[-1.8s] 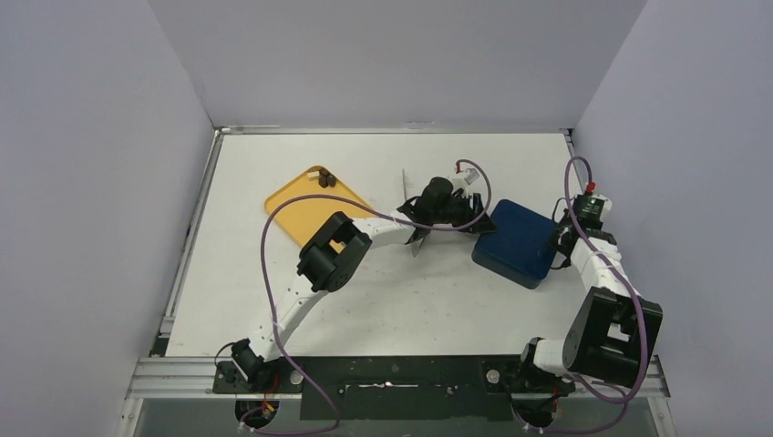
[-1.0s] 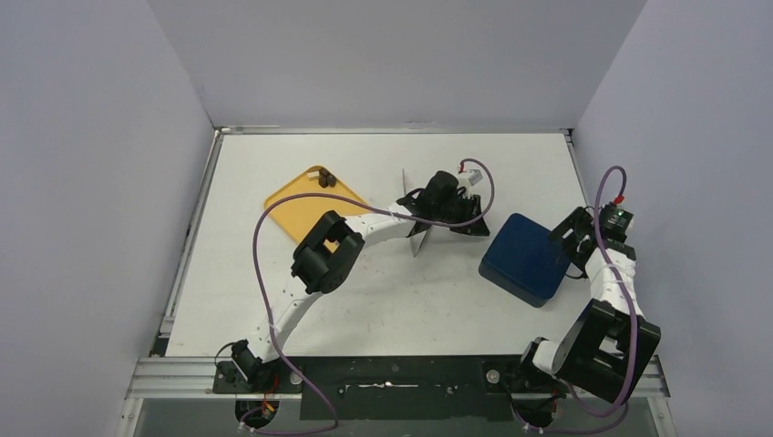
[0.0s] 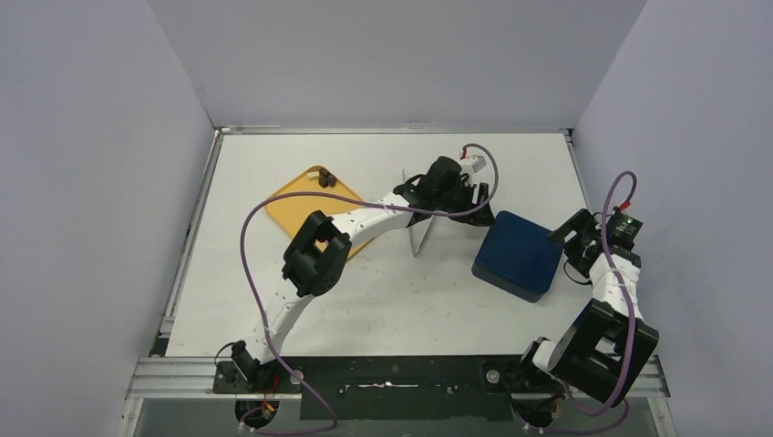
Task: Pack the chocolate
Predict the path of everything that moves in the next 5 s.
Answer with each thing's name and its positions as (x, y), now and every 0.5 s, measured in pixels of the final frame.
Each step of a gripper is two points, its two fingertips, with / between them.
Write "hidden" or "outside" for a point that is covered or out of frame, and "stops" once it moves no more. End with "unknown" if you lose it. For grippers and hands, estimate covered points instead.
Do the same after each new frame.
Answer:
dark blue tin lid: (518, 252) (510, 249) (509, 248) (509, 247) (512, 247) (514, 245) (510, 241) (507, 239) (500, 246) (498, 244) (499, 233)
dark blue chocolate box: (517, 258) (509, 256) (508, 255) (508, 254) (510, 253) (512, 251) (508, 248) (507, 246) (499, 252) (496, 250) (498, 241)
robot's left gripper: (479, 220)/(494, 224) (478, 239)/(483, 240) (478, 237)/(481, 237) (476, 236)/(488, 237) (482, 238)/(491, 238) (486, 229)/(493, 229) (476, 230)/(487, 231) (484, 224)/(491, 223) (495, 233)/(506, 232) (448, 237)/(467, 240) (463, 249)/(477, 249)
robot's right gripper: (549, 236)/(567, 257) (543, 247)/(548, 254) (547, 247)/(549, 251) (542, 244)/(547, 250) (551, 234)/(555, 242) (549, 236)/(554, 247) (545, 241)/(547, 246) (544, 229)/(547, 240) (538, 237)/(543, 253) (527, 238)/(535, 252) (533, 220)/(536, 230)

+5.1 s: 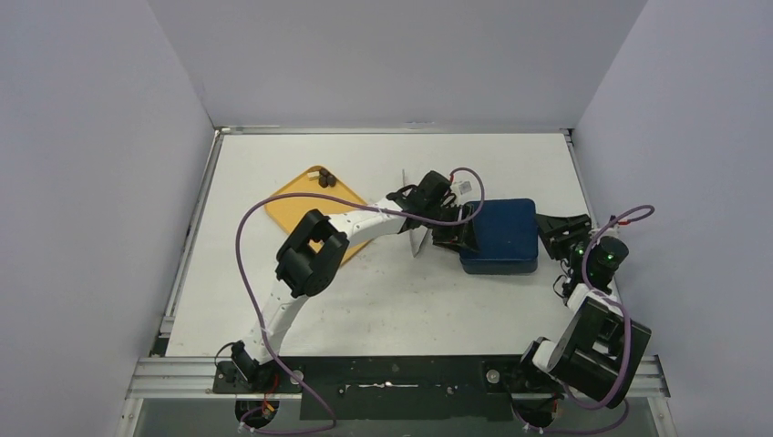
dark blue tin lid: (499, 231) (500, 233) (505, 233) (510, 233) (514, 233) (515, 232) (515, 234) (518, 237) (519, 237) (515, 223) (501, 220)
dark blue chocolate box: (499, 239) (500, 240) (504, 241) (509, 240) (512, 239) (513, 239) (513, 241) (517, 244) (518, 244) (520, 236) (507, 234)
robot's left gripper: (464, 251)/(478, 251) (466, 247)/(477, 246) (479, 231)/(489, 228) (482, 226)/(490, 221) (487, 225)/(493, 220) (488, 224)/(494, 219) (486, 222)/(494, 219) (489, 239)/(496, 233) (490, 233)/(498, 230) (493, 236)/(500, 233) (535, 226)/(536, 221)
robot's right gripper: (534, 216)/(536, 225) (531, 222)/(535, 230) (534, 237)/(541, 247) (535, 238)/(542, 247) (535, 237)/(543, 248) (537, 238)/(545, 250) (535, 239)/(544, 252) (542, 240)/(552, 252) (542, 239)/(552, 252) (543, 237)/(554, 249) (518, 231)/(528, 243)

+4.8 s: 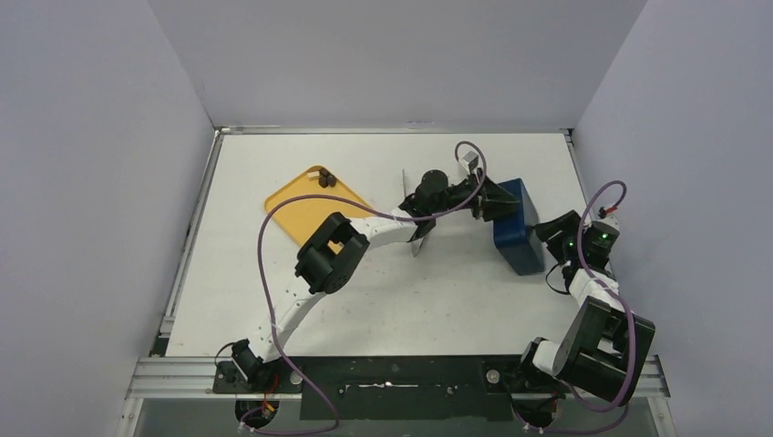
dark blue tin lid: (512, 214) (478, 232) (468, 238) (468, 236) (485, 241) (490, 243) (484, 246) (483, 249) (481, 247) (480, 246) (491, 242)
dark blue chocolate box: (521, 231) (480, 241) (467, 244) (467, 243) (484, 247) (490, 249) (483, 252) (482, 255) (480, 253) (478, 252) (491, 248)
robot's left gripper: (519, 210)/(520, 205) (524, 258)/(526, 252) (464, 196)/(475, 193) (425, 235)/(437, 234) (454, 253)/(461, 253) (458, 253)/(465, 252) (447, 266)/(462, 266) (443, 285)/(453, 286) (447, 239)/(463, 242) (455, 202)/(470, 205) (456, 215)/(469, 218)
robot's right gripper: (537, 227)/(547, 239) (508, 240)/(517, 253) (513, 224)/(524, 238) (499, 228)/(510, 241) (514, 239)/(521, 245) (521, 241)/(527, 247) (514, 248)/(521, 256) (514, 252)/(522, 261) (515, 239)/(532, 266) (504, 255)/(512, 284) (521, 245)/(527, 271)

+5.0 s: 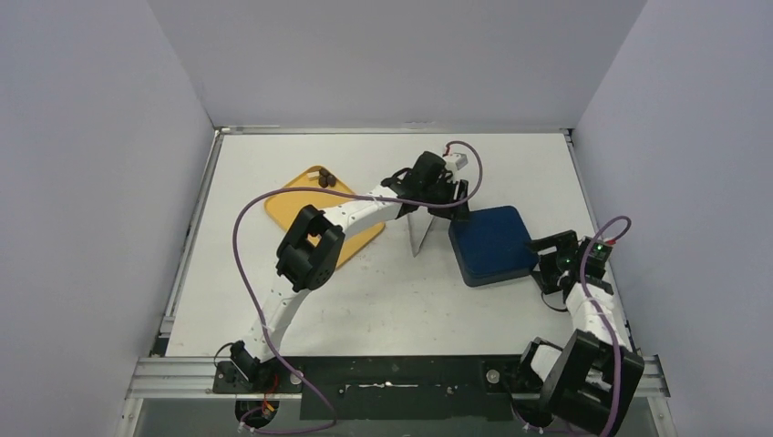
dark blue tin lid: (492, 241) (507, 243) (511, 246) (510, 246) (508, 244) (505, 242) (504, 241) (504, 239) (504, 233) (499, 224) (493, 217)
dark blue chocolate box: (492, 247) (506, 250) (509, 252) (509, 252) (506, 250) (504, 248) (502, 247) (503, 245) (503, 240) (497, 232) (492, 225)
robot's left gripper: (457, 217)/(469, 220) (463, 231)/(476, 234) (468, 226)/(479, 228) (477, 245)/(488, 248) (487, 222)/(499, 225) (492, 229)/(503, 232) (481, 221)/(495, 225) (465, 211)/(481, 215) (473, 226)/(488, 230) (470, 217)/(486, 220) (467, 211)/(482, 213)
robot's right gripper: (525, 243)/(531, 269) (533, 234)/(545, 258) (525, 240)/(532, 257) (532, 232)/(541, 253) (543, 241)/(556, 266) (532, 238)/(538, 255) (531, 240)/(537, 257) (531, 240)/(536, 257) (535, 229)/(537, 245) (527, 219)/(530, 232) (520, 215)/(523, 225)

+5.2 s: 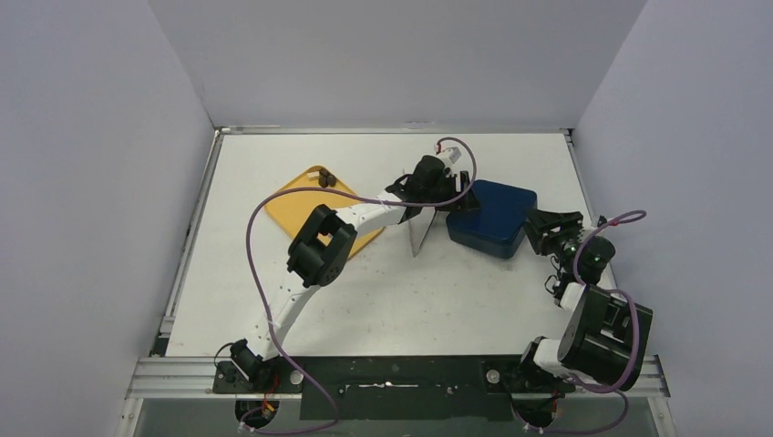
dark blue tin lid: (492, 214) (497, 212) (501, 220) (506, 227) (511, 225) (514, 218) (515, 215) (504, 208) (497, 203) (495, 201) (488, 202)
dark blue chocolate box: (490, 222) (497, 220) (515, 234) (525, 241) stops
robot's left gripper: (466, 210)/(482, 210) (470, 217)/(485, 216) (474, 232)/(489, 229) (478, 234)/(492, 233) (479, 223)/(492, 222) (468, 207)/(479, 204) (462, 192)/(469, 187) (466, 194)/(470, 189) (446, 191)/(456, 187) (468, 191)/(470, 187) (459, 190)/(459, 189)
robot's right gripper: (524, 208)/(523, 219) (522, 200)/(531, 211) (526, 187)/(530, 196) (505, 230)/(510, 239) (512, 223)/(517, 231) (516, 216)/(519, 221) (505, 208)/(506, 211) (497, 203)/(496, 206) (497, 201)/(496, 203) (496, 201)/(495, 203) (507, 196)/(510, 206)

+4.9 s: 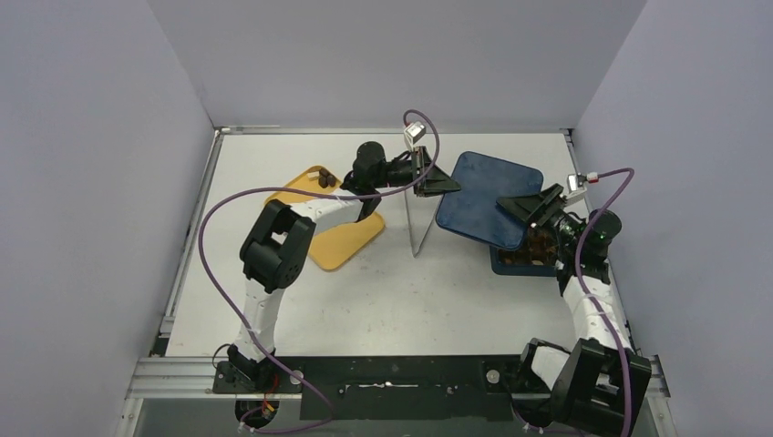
dark blue tin lid: (489, 200) (484, 204) (480, 206) (482, 210) (481, 208) (486, 214) (497, 229) stops
dark blue chocolate box: (527, 241) (528, 241) (529, 240) (526, 240) (509, 241) (497, 241) stops
robot's left gripper: (460, 189)/(460, 188) (458, 190)/(458, 189) (454, 196)/(455, 196) (458, 199)/(459, 198) (456, 197)/(457, 197) (460, 198)/(461, 197) (471, 219)/(472, 218) (478, 220)/(479, 219) (476, 220)/(476, 219) stops
robot's right gripper: (498, 200)/(499, 207) (531, 197)/(540, 213) (576, 215)/(581, 222) (578, 231)/(583, 236) (540, 242)/(545, 246) (551, 235)/(561, 243) (558, 225)/(572, 239) (550, 229)/(564, 244) (543, 230)/(557, 243) (536, 233)/(545, 242) (532, 236)/(538, 241)

